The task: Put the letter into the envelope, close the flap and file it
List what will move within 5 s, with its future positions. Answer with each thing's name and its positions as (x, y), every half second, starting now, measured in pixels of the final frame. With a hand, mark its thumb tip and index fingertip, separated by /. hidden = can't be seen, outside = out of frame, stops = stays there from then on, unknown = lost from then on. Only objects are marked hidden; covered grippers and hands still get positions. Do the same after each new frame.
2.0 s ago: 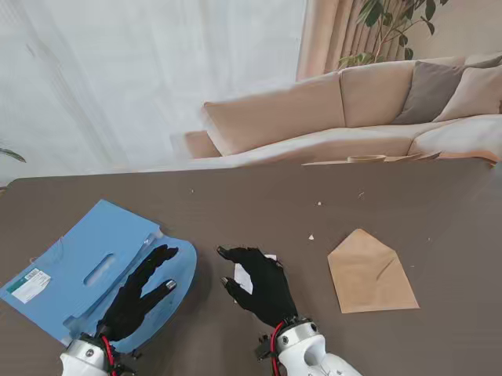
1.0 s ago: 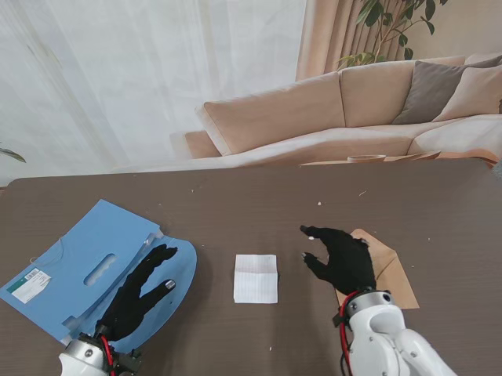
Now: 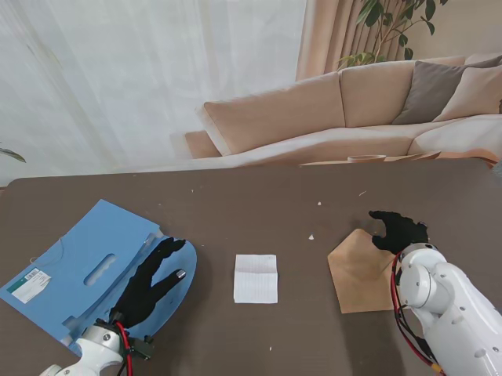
brown paper envelope: (371, 276) (371, 276) (368, 278) (349, 262) (294, 235) (252, 233) (243, 233) (235, 233) (229, 229) (229, 225) (226, 222)
left robot hand: (184, 273)/(185, 241) (183, 270)/(184, 240) (182, 270)/(183, 239) (181, 270)/(184, 238) (194, 267)/(201, 227) (211, 242)/(213, 199) (213, 229)/(212, 194) (212, 219)/(209, 195) (211, 214)/(206, 195) (205, 211)/(201, 192) (205, 206)/(198, 185)
right robot hand: (373, 239)/(370, 213) (375, 248)/(370, 233) (376, 246)/(370, 233) (364, 230)/(357, 218) (314, 204)/(304, 195) (270, 196)/(258, 190) (257, 205)/(246, 192) (246, 216)/(238, 194) (243, 217)/(242, 195) (246, 215)/(245, 192) (240, 232)/(244, 193)

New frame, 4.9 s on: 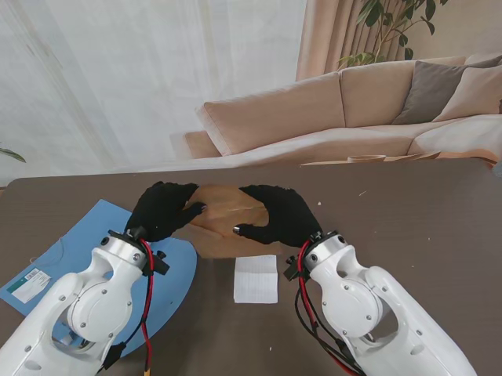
brown paper envelope: (227, 223) (220, 213) (217, 209) (217, 209) (217, 209) (218, 209) (221, 213) (226, 216) (230, 219) (232, 221) (234, 224)
white folded letter: (256, 279) (256, 279) (256, 279) (257, 278) (261, 275) (246, 255) (231, 231) (222, 230) (220, 234) (225, 229) (234, 224)
left robot hand: (206, 207)/(198, 186) (200, 203)/(193, 182) (198, 200)/(191, 178) (198, 200)/(190, 177) (198, 201)/(191, 178) (201, 200)/(194, 178) (204, 203)/(199, 180) (207, 207)/(202, 183) (211, 209)/(206, 185) (215, 211)/(209, 187) (217, 214)/(210, 188)
right robot hand: (235, 230)/(239, 189) (268, 247)/(266, 213) (265, 268)/(259, 239) (253, 277)/(245, 257) (256, 268)/(251, 263) (246, 249)/(242, 242) (234, 225)/(228, 219) (225, 223)/(217, 218) (219, 227)/(213, 222) (224, 221)/(217, 217) (234, 217)/(226, 213)

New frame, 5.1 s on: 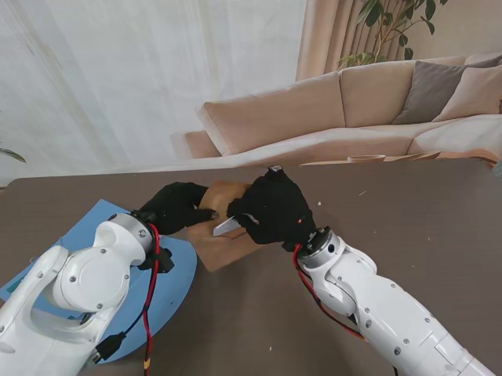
white folded letter: (235, 223) (229, 231) (234, 226) (239, 225) (238, 223) (233, 227) stops
right robot hand: (236, 217)/(228, 213) (229, 225)/(221, 222) (235, 220)/(227, 217) (242, 219)/(233, 216) (237, 216)/(234, 211) (231, 222)/(229, 214) (230, 225)/(227, 217) (233, 220)/(227, 214) (233, 220)/(227, 215) (232, 223)/(226, 217) (228, 226)/(222, 219)

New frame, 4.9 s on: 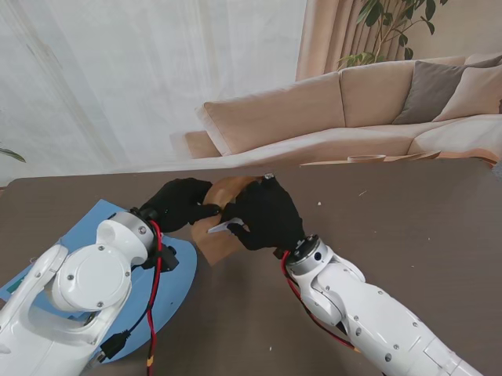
brown paper envelope: (236, 217) (237, 214) (238, 211) (240, 214) (241, 216) (246, 222) (251, 229) (247, 235) (242, 237) stops
white folded letter: (230, 227) (231, 227) (232, 224) (235, 229) (236, 231) (239, 232) (243, 234) (238, 239) (235, 243) hidden hidden
left robot hand: (220, 209)/(213, 184) (220, 208)/(213, 182) (221, 207)/(213, 180) (221, 205)/(212, 180) (221, 207)/(213, 181) (220, 214)/(219, 187) (218, 221)/(226, 194) (218, 217)/(224, 198) (219, 217)/(220, 202) (220, 226)/(215, 206) (218, 235)/(220, 209)
right robot hand: (228, 226)/(222, 219) (228, 225)/(222, 216) (231, 224)/(224, 215) (249, 225)/(244, 192) (274, 225)/(281, 180) (276, 224)/(288, 186) (273, 222)/(287, 194) (269, 226)/(281, 200) (263, 230)/(277, 204) (254, 234)/(275, 205) (256, 225)/(266, 203)

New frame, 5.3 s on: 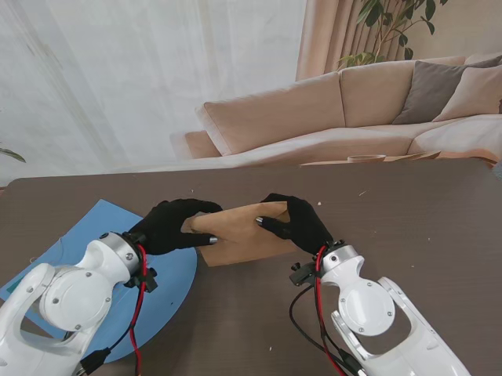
brown paper envelope: (243, 233) (258, 244) (260, 250) (261, 253) (260, 254) (259, 253) (253, 249) (236, 240) (227, 241) (226, 248) (220, 252)
blue plastic file folder: (103, 282) (103, 282) (103, 282) (103, 282) (103, 283) (104, 285) (109, 288) (119, 291) (139, 292) (162, 290) (174, 287)
left robot hand: (217, 240)/(223, 210) (159, 241)/(156, 215) (135, 262)/(127, 240) (119, 279)/(108, 259) (121, 287)/(107, 263) (119, 288)/(107, 260) (116, 282)/(107, 255) (123, 275)/(113, 250) (139, 272)/(125, 249) (157, 266)/(140, 246) (167, 260)/(148, 242)
right robot hand: (257, 220)/(262, 202) (274, 232)/(279, 214) (276, 238)/(281, 220) (277, 242)/(282, 224) (276, 242)/(282, 225) (276, 241)/(281, 224) (270, 236)/(274, 219) (251, 226)/(256, 208) (238, 224)/(245, 204) (234, 229)/(242, 208) (227, 231)/(237, 210)

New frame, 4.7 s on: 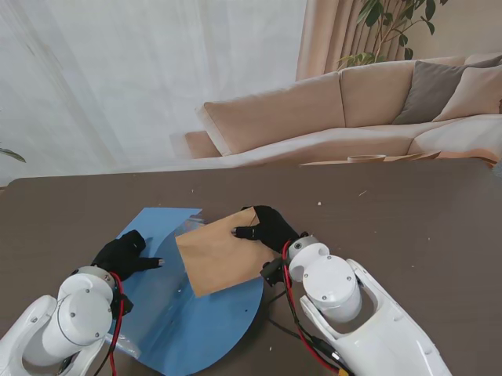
brown paper envelope: (225, 251) (216, 252) (205, 252) (196, 255) (198, 265) (195, 264) (199, 264) (202, 265) (188, 268) (179, 273) (177, 277)
blue plastic file folder: (170, 288) (176, 286) (183, 285) (190, 286) (191, 286) stops
left robot hand: (163, 262)/(145, 244) (169, 258)/(150, 240) (176, 257)/(156, 239) (184, 256)/(163, 239) (183, 255)/(163, 238) (185, 255)/(166, 239) stops
right robot hand: (233, 231)/(241, 210) (222, 232)/(235, 210) (210, 231)/(225, 209) (197, 231)/(216, 211) (212, 246)/(218, 226) (208, 243)/(213, 223) (215, 243)/(219, 223) (223, 243)/(225, 222) (209, 243)/(217, 229) (206, 248)/(214, 243) (210, 253)/(217, 255)

